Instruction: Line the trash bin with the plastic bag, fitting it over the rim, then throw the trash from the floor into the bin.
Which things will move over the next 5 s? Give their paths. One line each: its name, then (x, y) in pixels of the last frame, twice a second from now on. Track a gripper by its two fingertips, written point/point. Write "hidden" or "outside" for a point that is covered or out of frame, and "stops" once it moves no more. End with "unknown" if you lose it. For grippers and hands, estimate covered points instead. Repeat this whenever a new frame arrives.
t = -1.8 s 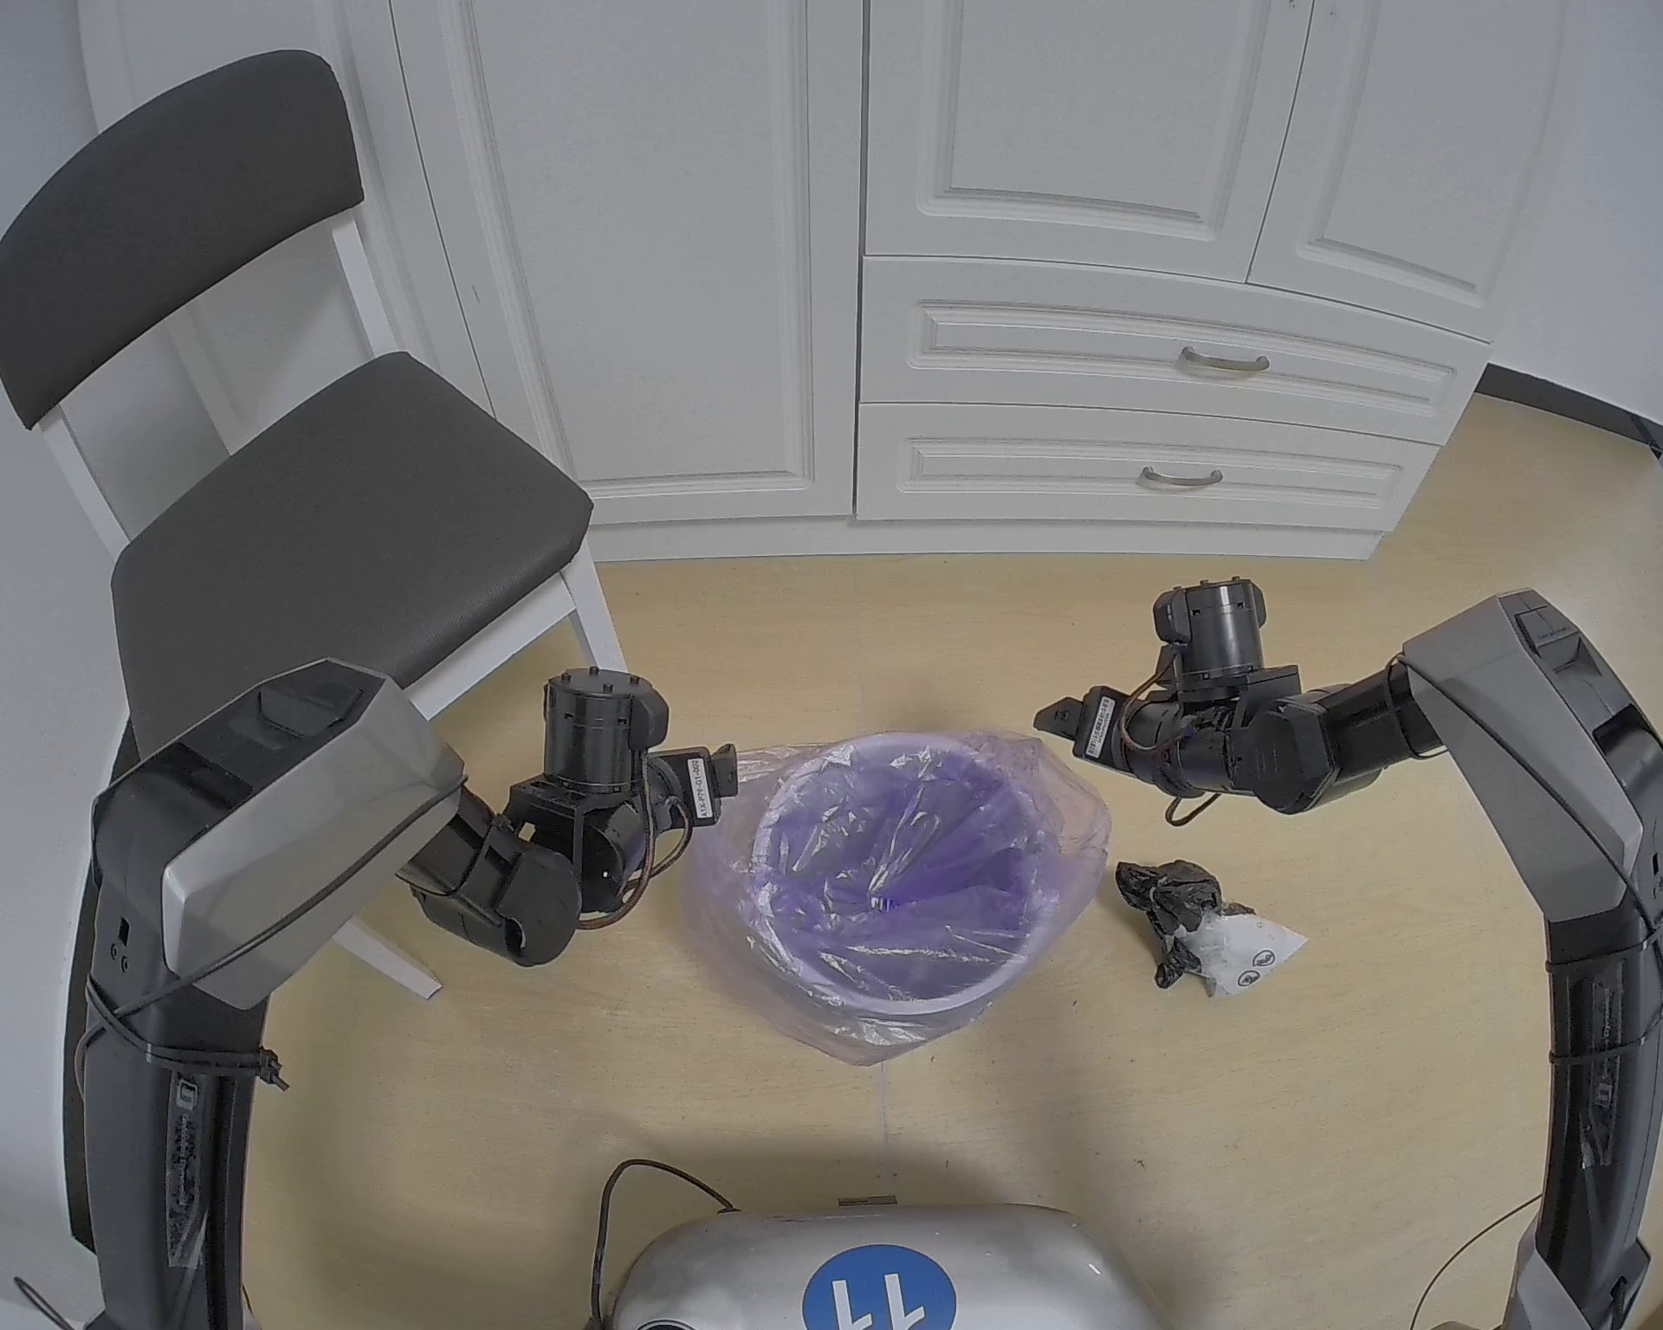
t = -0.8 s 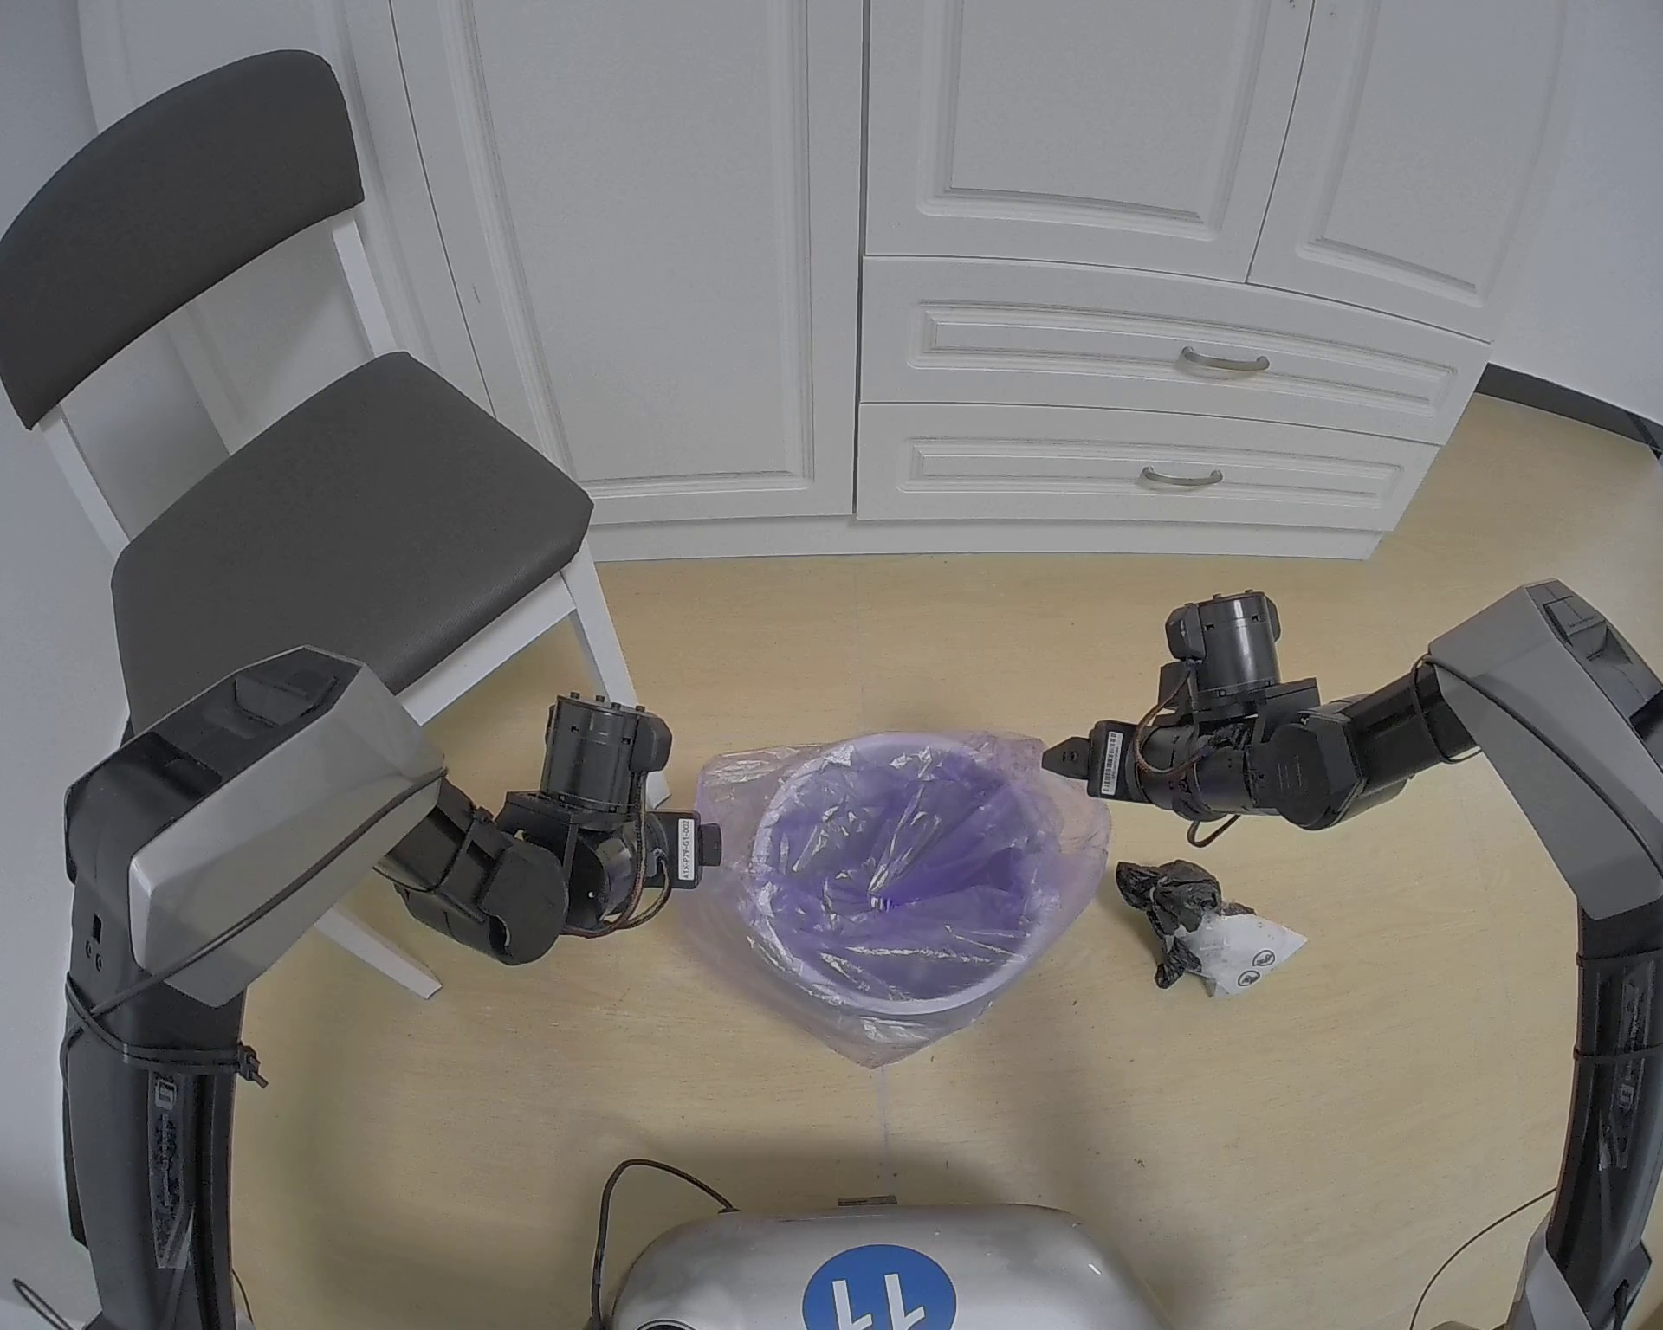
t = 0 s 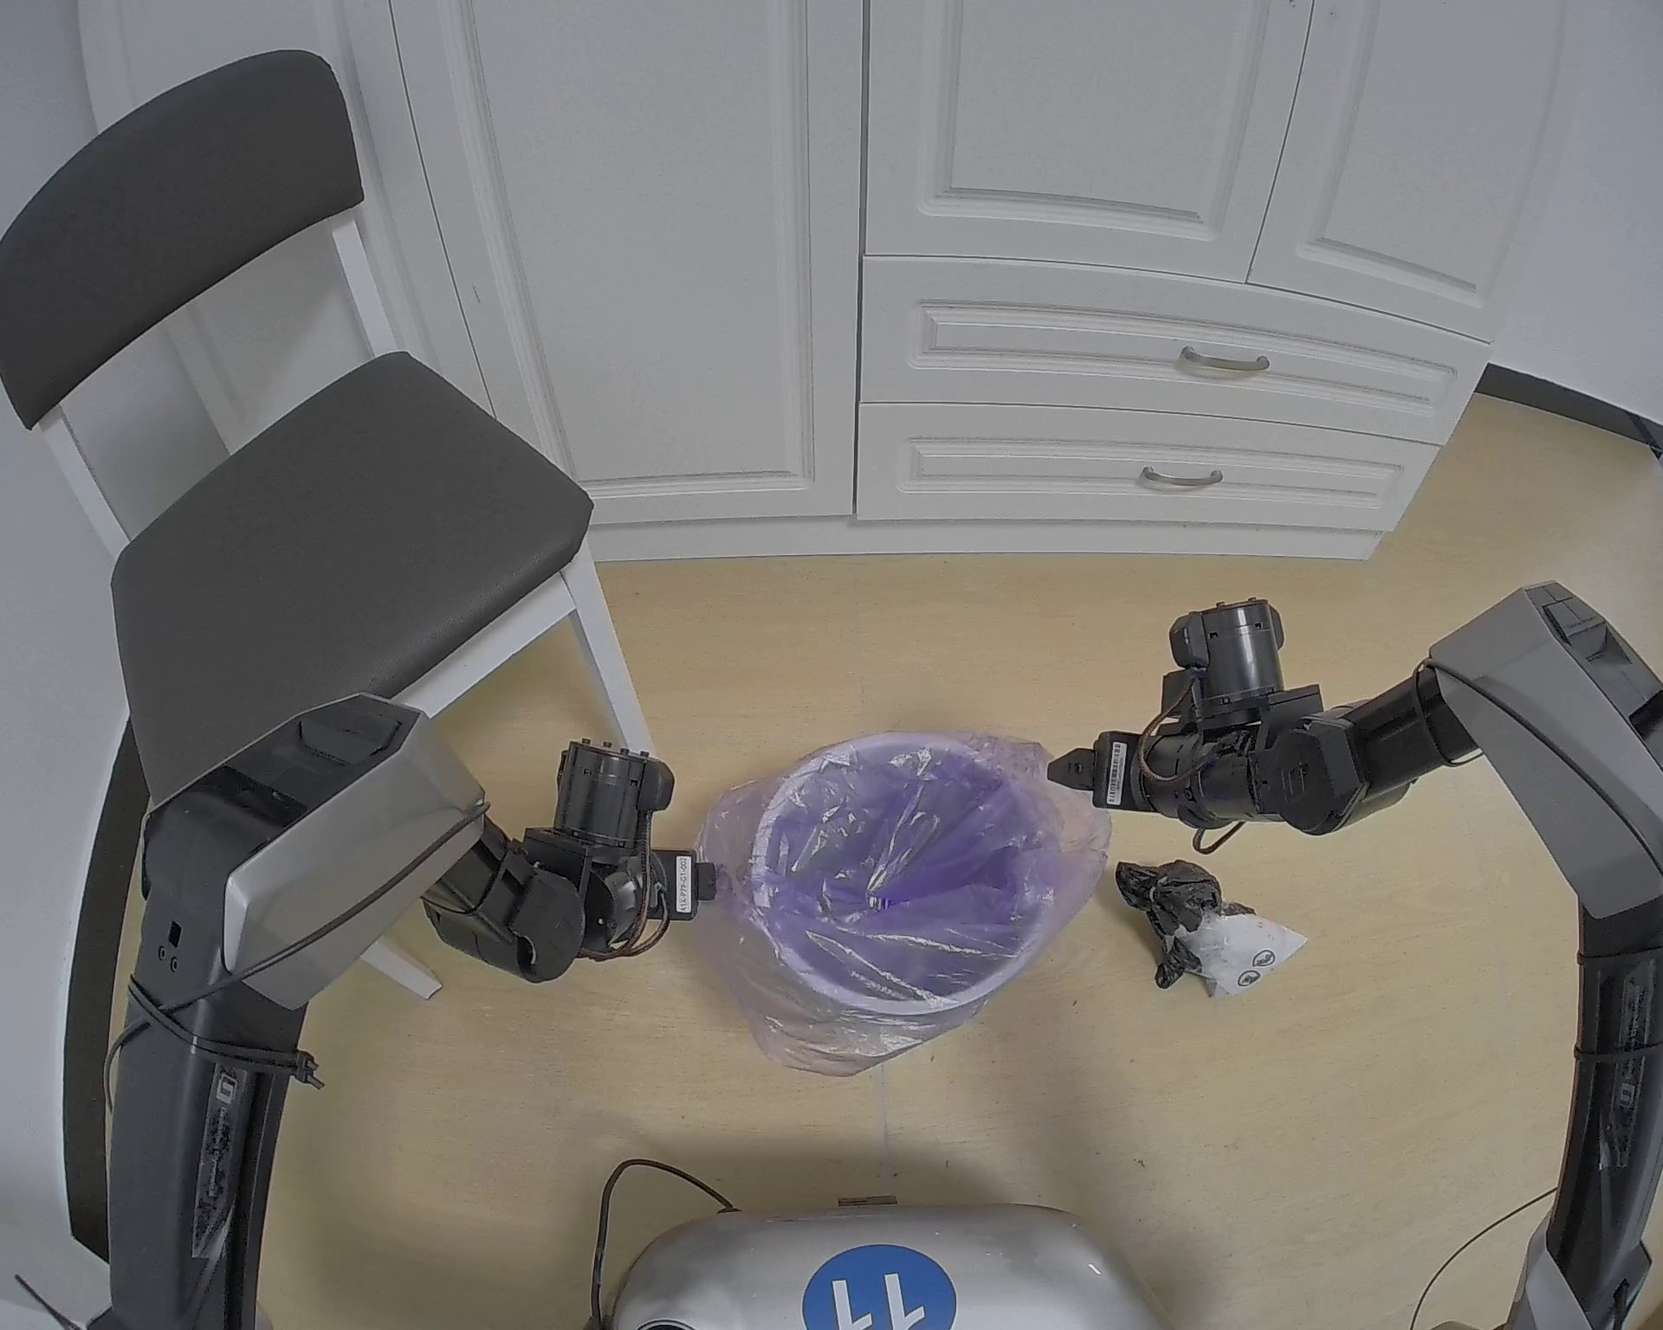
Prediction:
robot's left gripper: (593, 870)/(704, 875) (593, 873)/(702, 877) (592, 860)/(703, 864) (592, 849)/(706, 854) (615, 874)/(733, 887) (619, 882)/(735, 897) (624, 894)/(738, 907) (642, 893)/(748, 894) (614, 890)/(718, 888) (603, 884)/(709, 881) (601, 837)/(715, 834)
robot's right gripper: (1056, 774)/(1158, 785) (1056, 775)/(1159, 785) (1059, 778)/(1163, 786) (1077, 782)/(1180, 784) (1092, 864)/(1195, 846) (1054, 878)/(1150, 881) (1038, 914)/(1132, 916) (1037, 918)/(1132, 923) (1048, 924)/(1142, 926) (1055, 906)/(1151, 911) (1112, 831)/(1216, 827)

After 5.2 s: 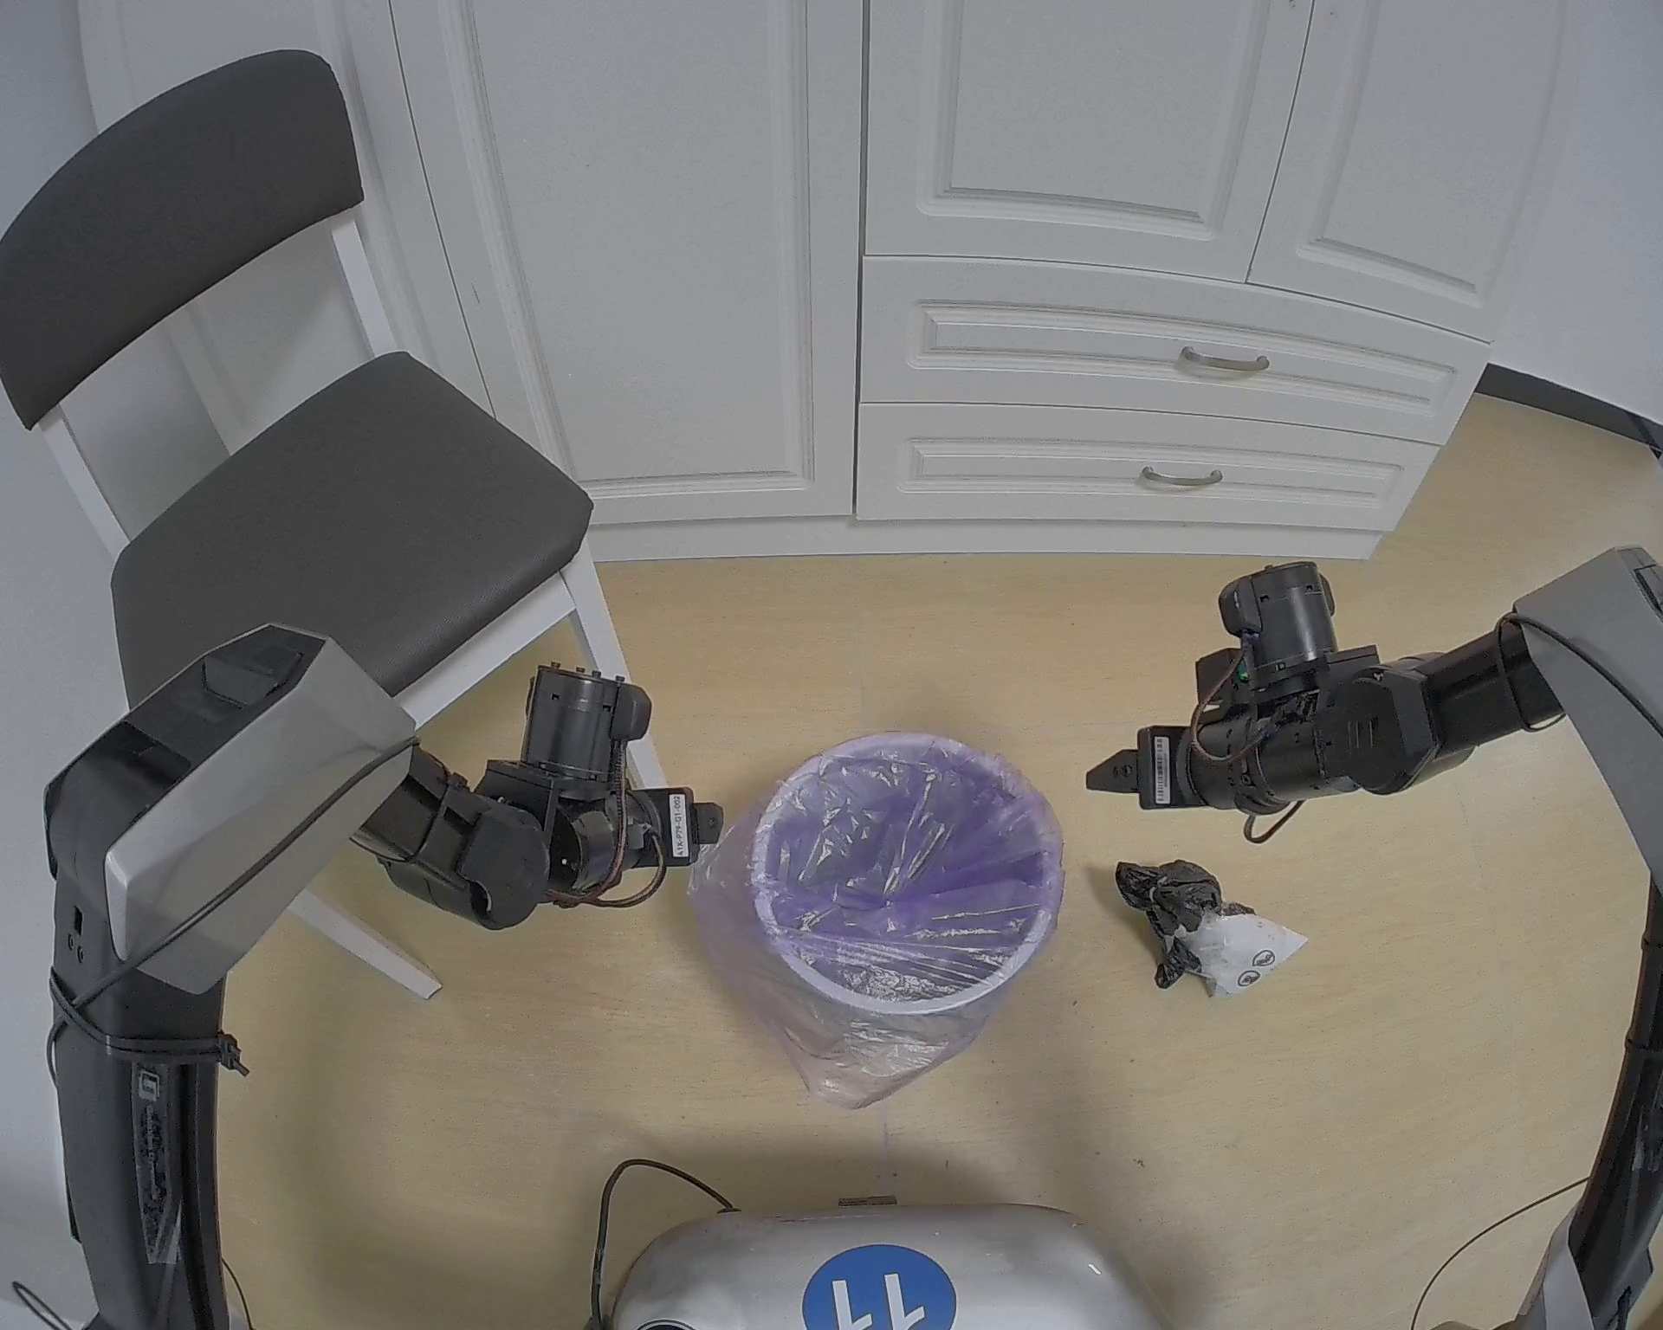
round white trash bin: (904, 875) (904, 875) (904, 875) (904, 875) (902, 891) (915, 883) (915, 883) (915, 881) (915, 857) (922, 845) (927, 850)
robot's right gripper: (1093, 784)/(1186, 782) (957, 791)/(963, 793) (887, 850)/(892, 852) (915, 966)/(921, 968) (883, 1017)/(890, 1018) (893, 997)/(900, 997) (901, 1016)/(908, 1016) (888, 1057)/(895, 1056) (903, 1010)/(910, 1010) (922, 990)/(929, 990) (956, 1012)/(962, 1011)

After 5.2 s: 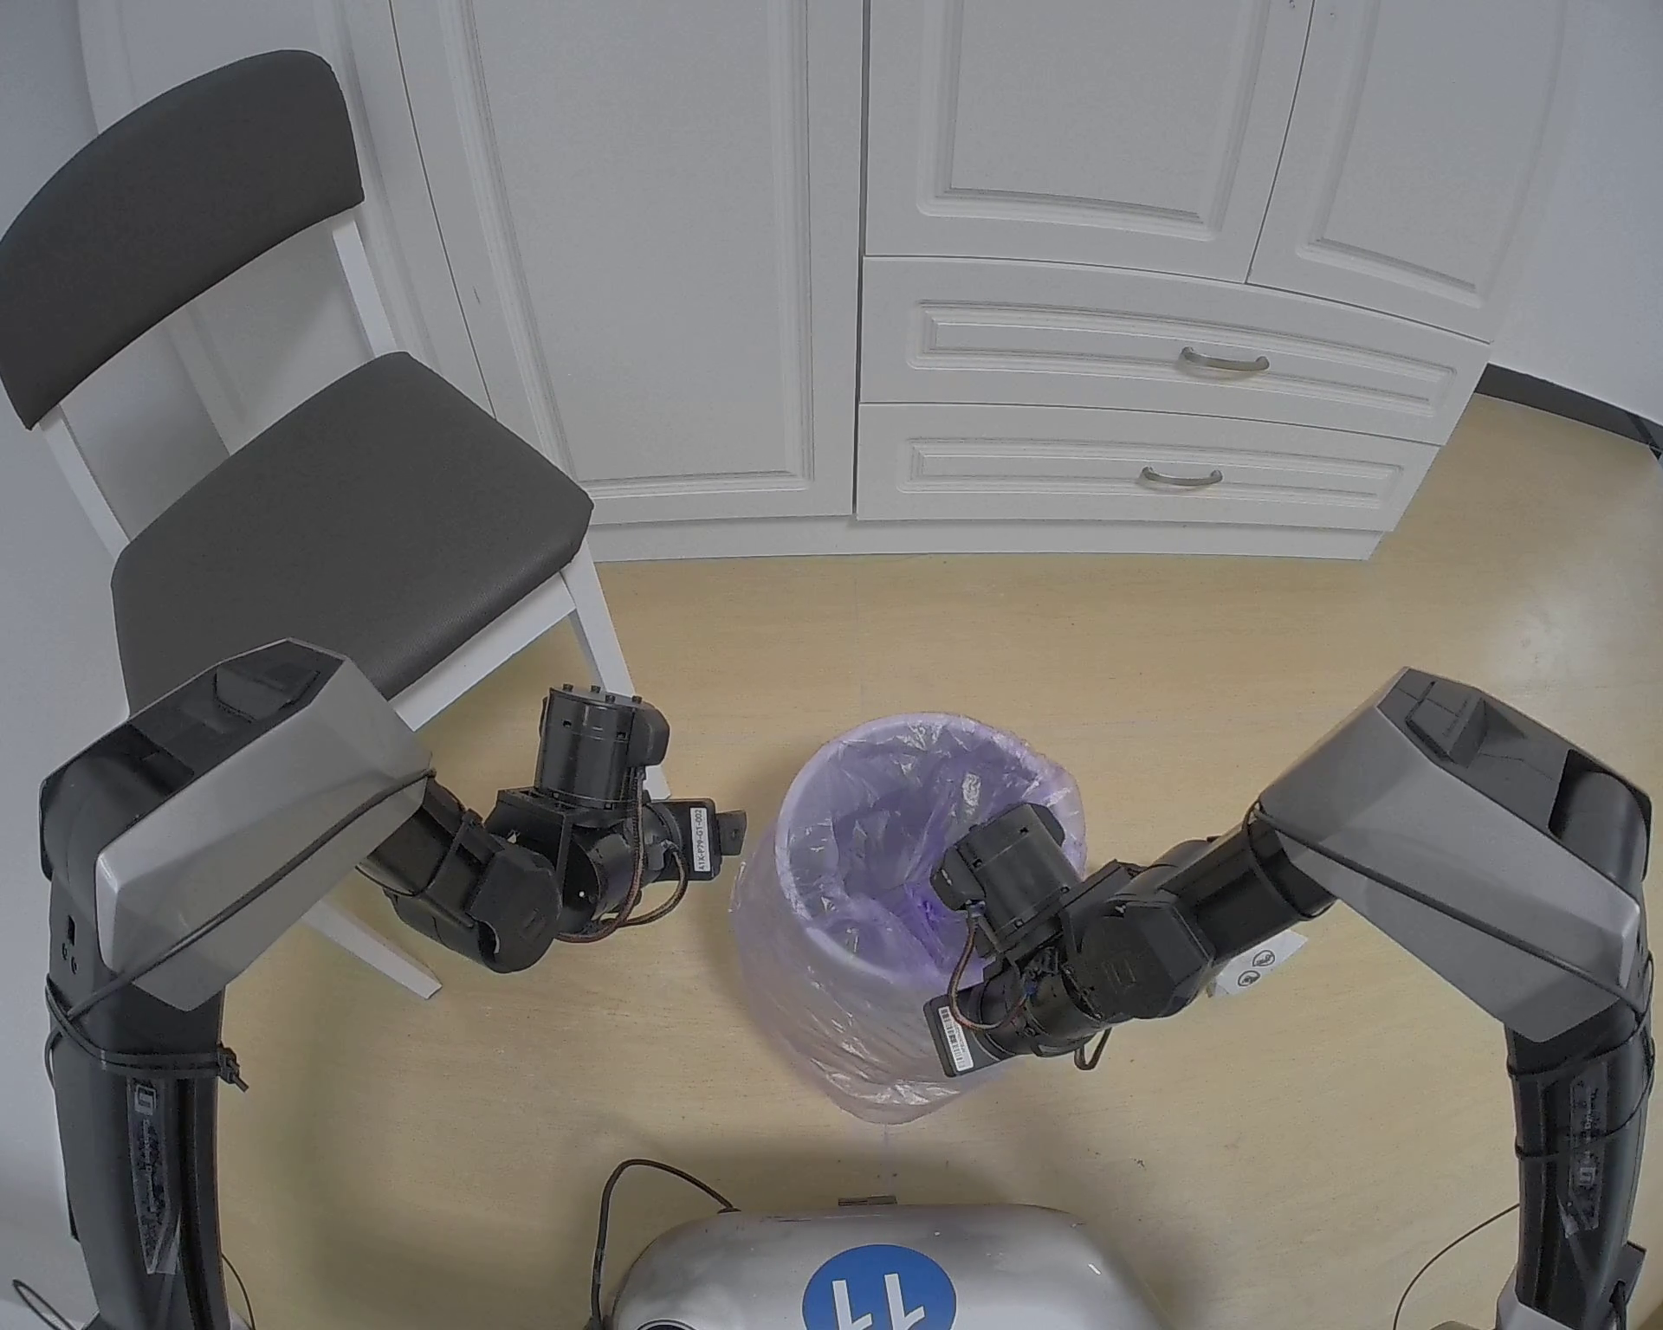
robot's left gripper: (619, 827)/(737, 825) (616, 814)/(736, 813) (616, 811)/(736, 810) (619, 808)/(740, 807) (622, 809)/(744, 808) (627, 804)/(750, 804) (636, 804)/(761, 807) (639, 806)/(765, 810) (651, 809)/(779, 815) stops
robot's right gripper: (969, 1034)/(976, 1032) (973, 1005)/(979, 1002) (970, 970)/(976, 968) (983, 947)/(990, 944) (982, 940)/(989, 937) (1001, 928)/(1008, 926) (1005, 999)/(1011, 995) (1009, 1084)/(1014, 1079) (1023, 1056)/(1028, 1051) (997, 1052)/(1075, 982) (1015, 1046)/(1110, 954)

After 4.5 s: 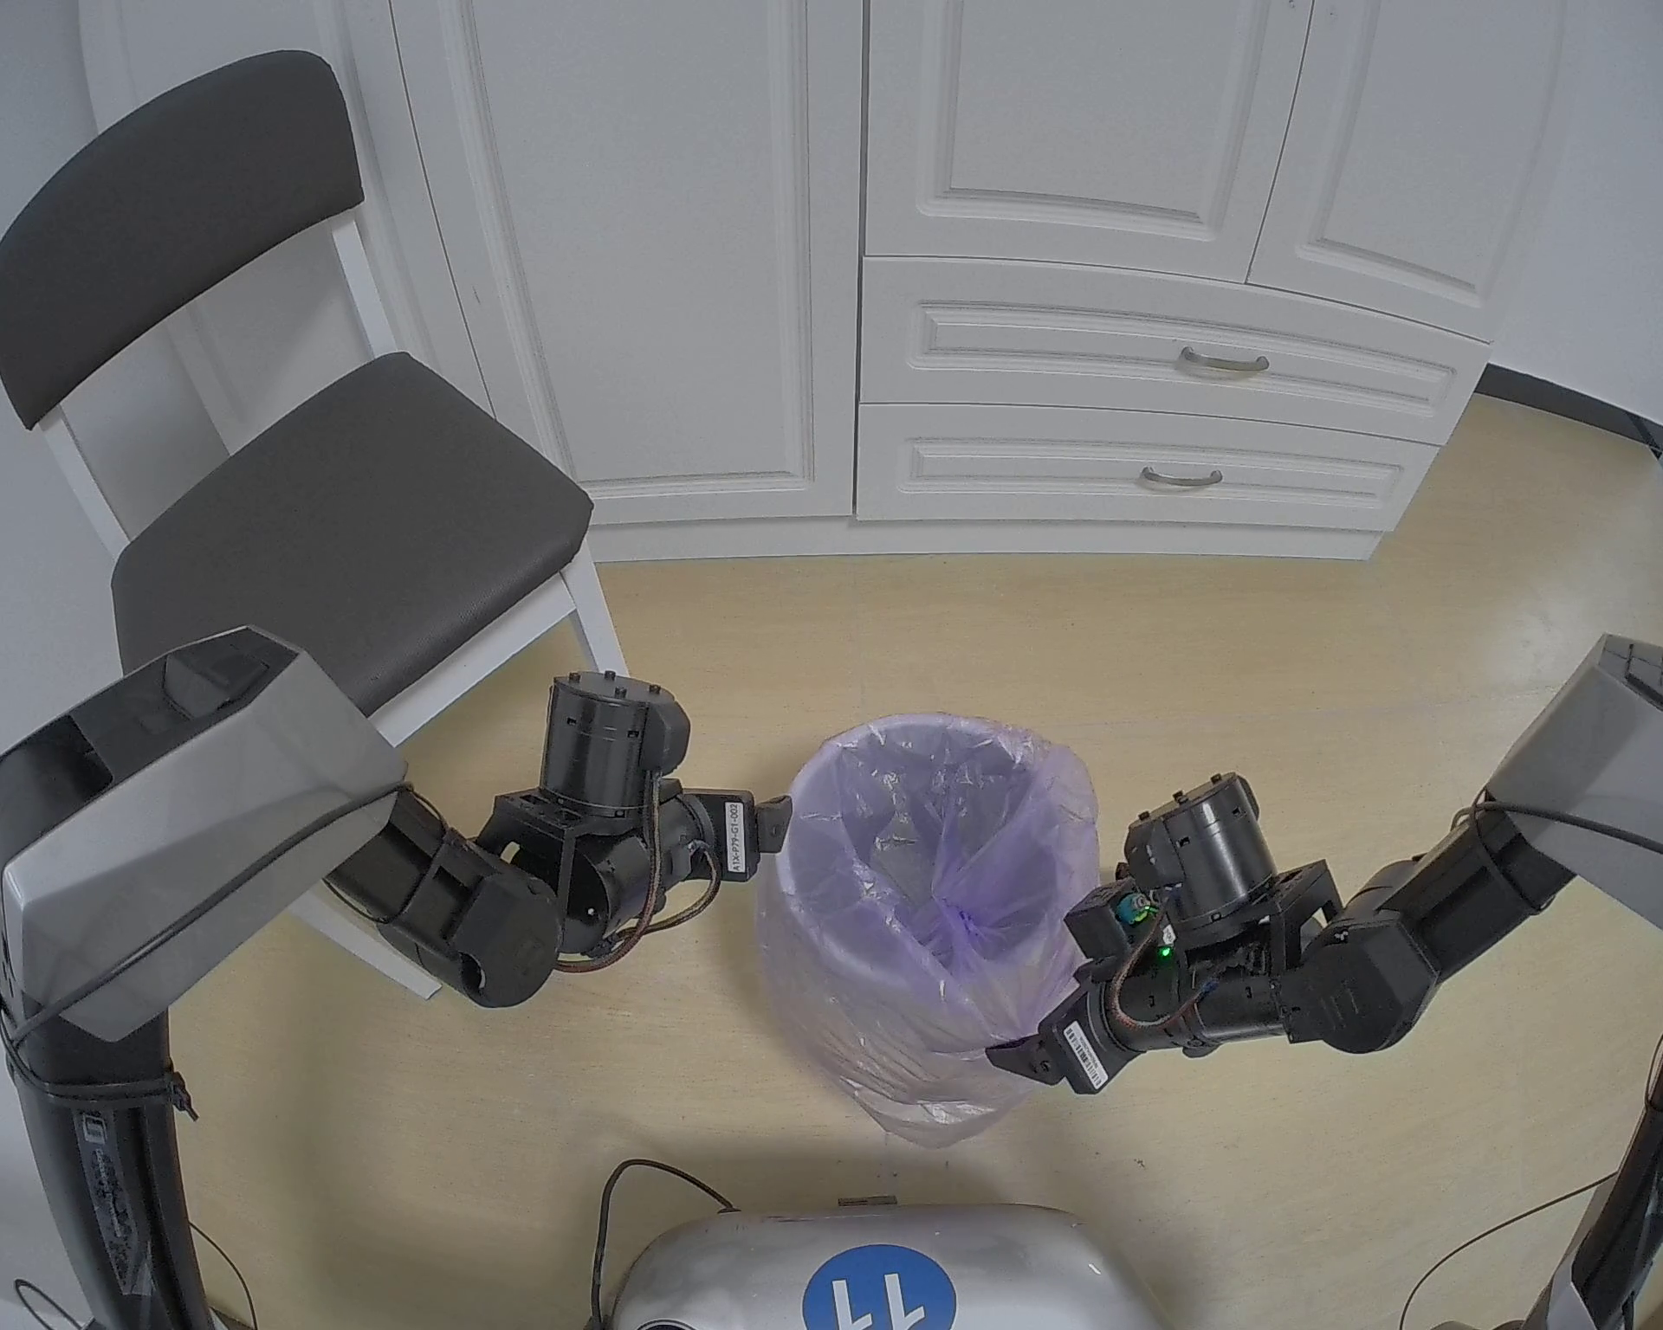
purple plastic bag: (928, 920) (923, 913) (920, 911) (922, 915) (923, 915) (924, 912) (925, 909) (930, 902) (924, 903) (922, 889) (922, 883)
robot's left gripper: (653, 805)/(782, 811) (656, 805)/(786, 811) (756, 879)/(893, 900) (798, 935)/(928, 948) (858, 930)/(865, 931) (834, 917)/(841, 918) (834, 942)/(896, 951) (724, 915)/(850, 955) (697, 923)/(818, 960) (689, 922)/(808, 956) (676, 915)/(794, 946)
robot's right gripper: (997, 1052)/(1075, 982) (1015, 1046)/(1110, 954) (982, 1092)/(1071, 1007) (979, 1081)/(1069, 997) (985, 1078)/(1075, 993) (1051, 1063)/(1130, 962) (1005, 967)/(1108, 890) (998, 926)/(1106, 864) (1043, 947)/(1141, 883) (1046, 976)/(1140, 917) (1034, 966)/(1129, 917)

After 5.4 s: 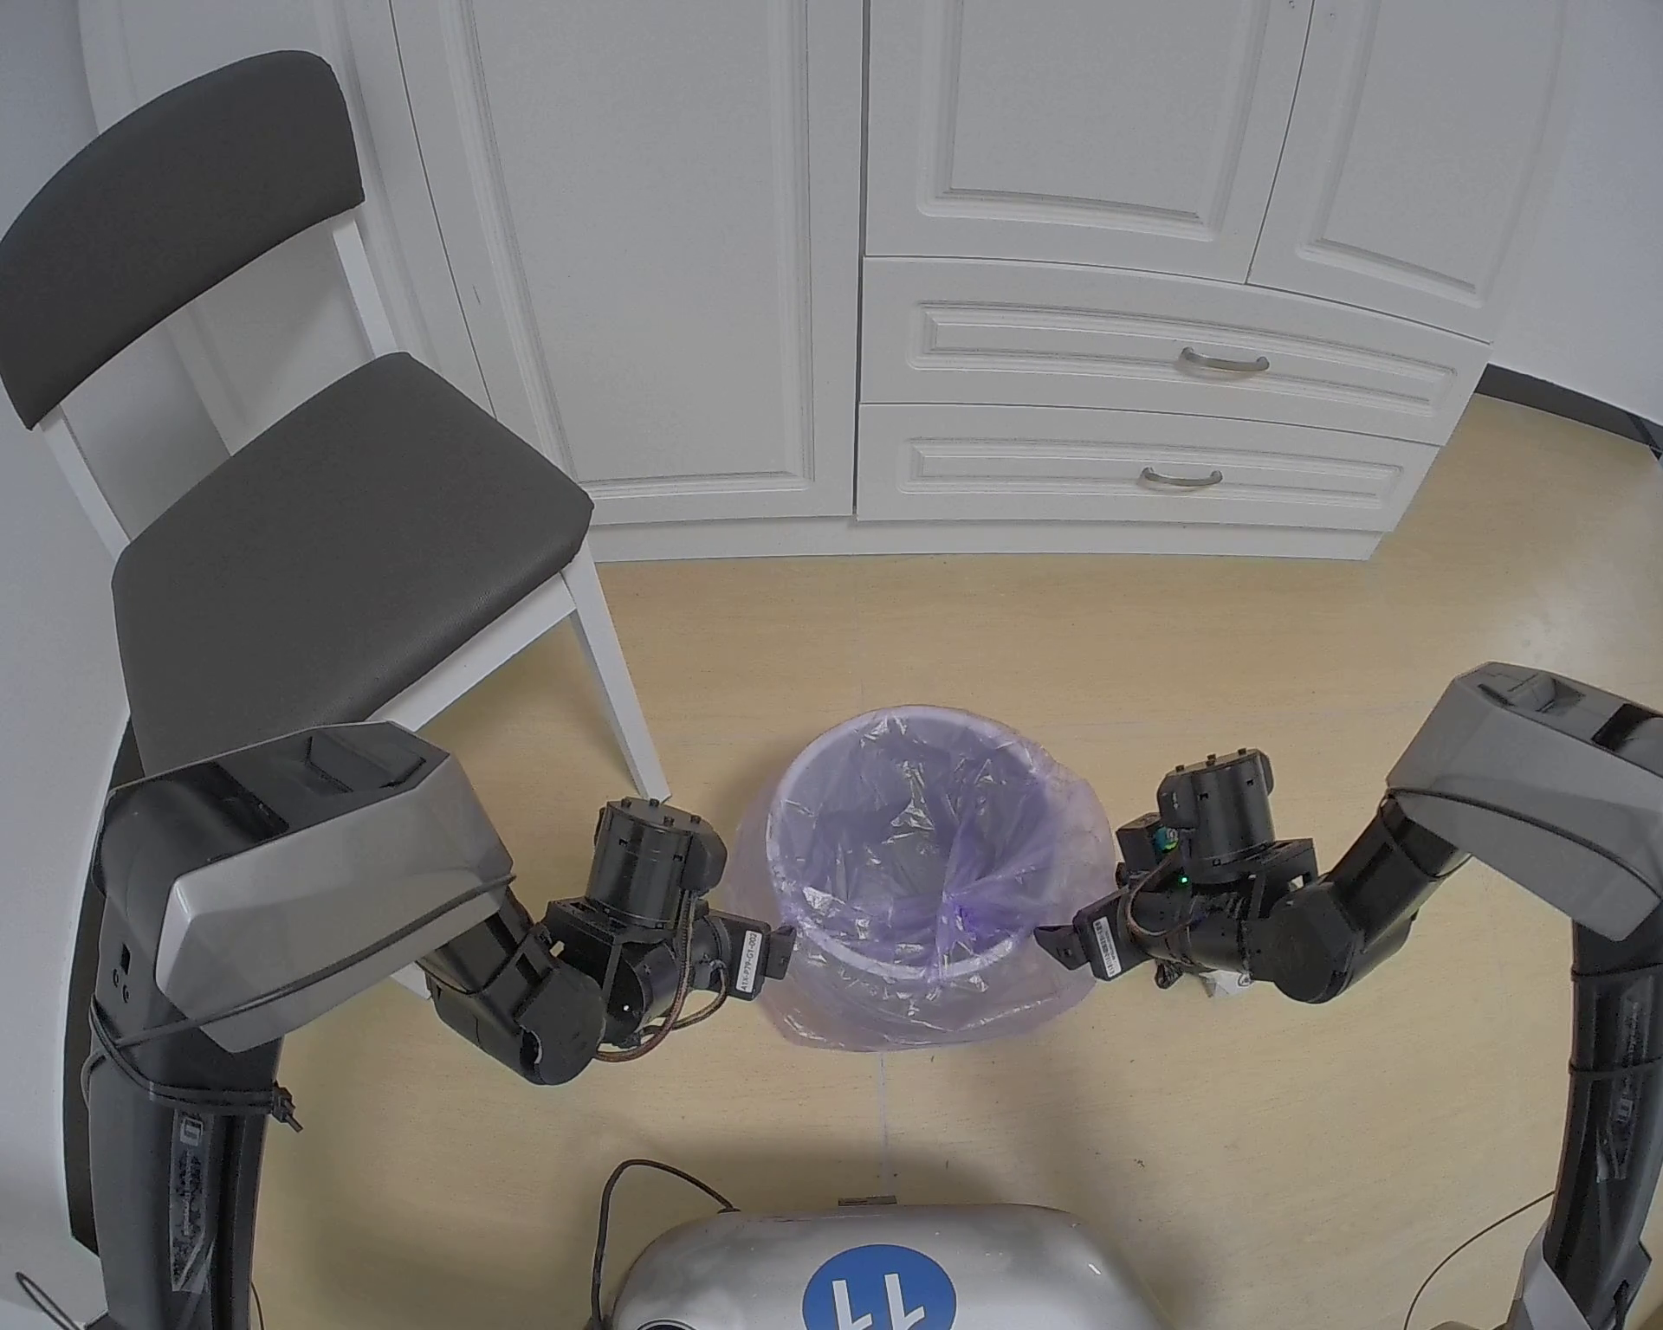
robot's left gripper: (668, 908)/(786, 938) (652, 888)/(767, 911) (656, 886)/(770, 902) (664, 873)/(777, 885) (666, 893)/(777, 905) (660, 896)/(772, 907) (636, 867)/(755, 882) (626, 844)/(748, 860) (623, 838)/(745, 853) (618, 830)/(740, 845) (620, 827)/(741, 841)
robot's right gripper: (1043, 933)/(1142, 881) (1093, 860)/(1193, 815) (1067, 904)/(1160, 867) (1041, 904)/(1133, 895) (1053, 899)/(1145, 899) (1059, 913)/(1151, 914) (1128, 861)/(1222, 849) (1042, 786)/(1048, 787) (886, 823)/(892, 823) (893, 915)/(898, 915) (901, 896)/(906, 896)

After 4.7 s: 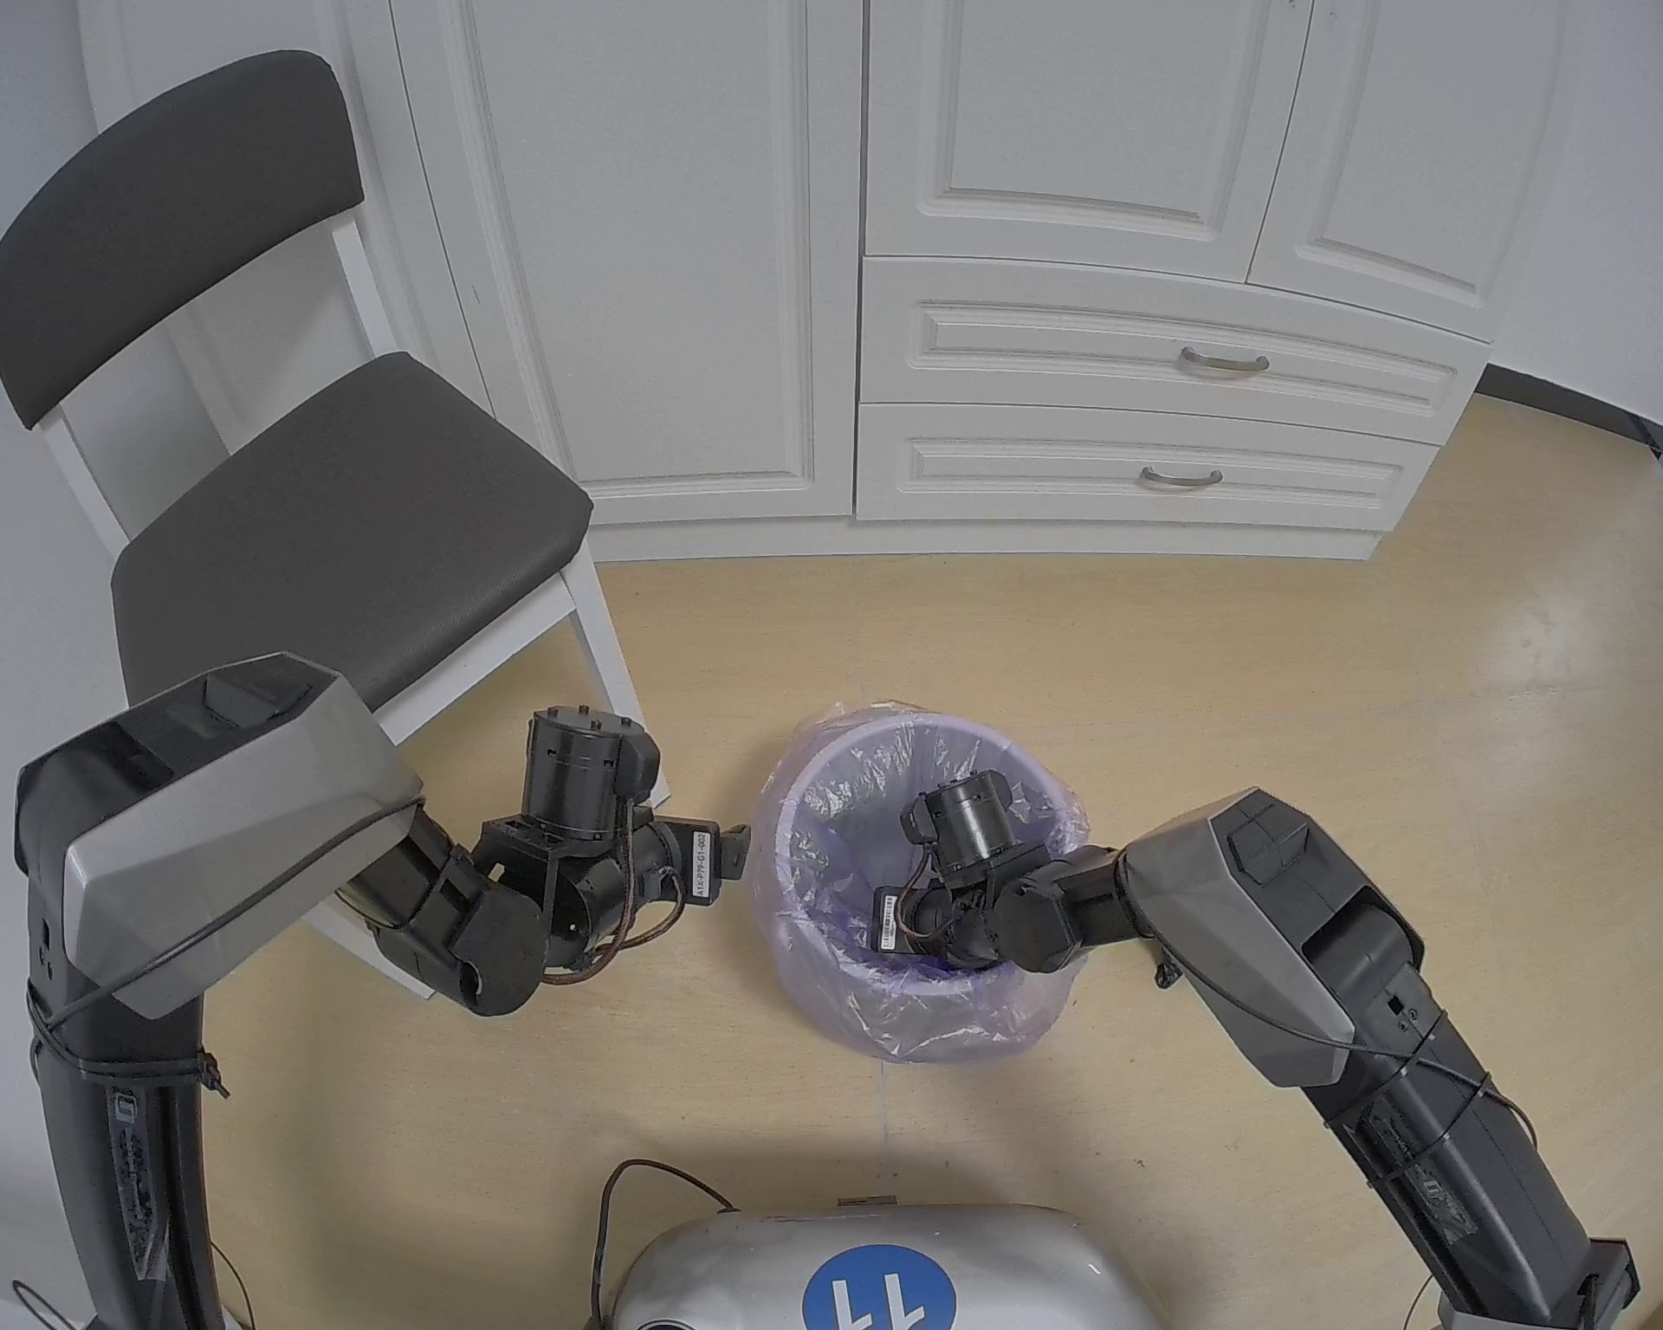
robot's left gripper: (620, 825)/(741, 839) (618, 828)/(740, 842) (614, 828)/(736, 843) (584, 831)/(714, 845) (491, 840)/(636, 852) (411, 842)/(560, 848) (403, 828)/(557, 843) (398, 817)/(554, 836) (395, 809)/(555, 834) (387, 792)/(548, 815) (390, 793)/(550, 816)
robot's right gripper: (897, 926)/(902, 927) (915, 875)/(920, 875) (944, 829)/(950, 829) (980, 837)/(1092, 845) (1134, 839)/(1251, 834) (1267, 822)/(1388, 793) (1301, 812)/(1422, 777) (1282, 843)/(1403, 807) (1302, 830)/(1420, 800) (1281, 750)/(1395, 742) (1236, 806)/(1341, 801)

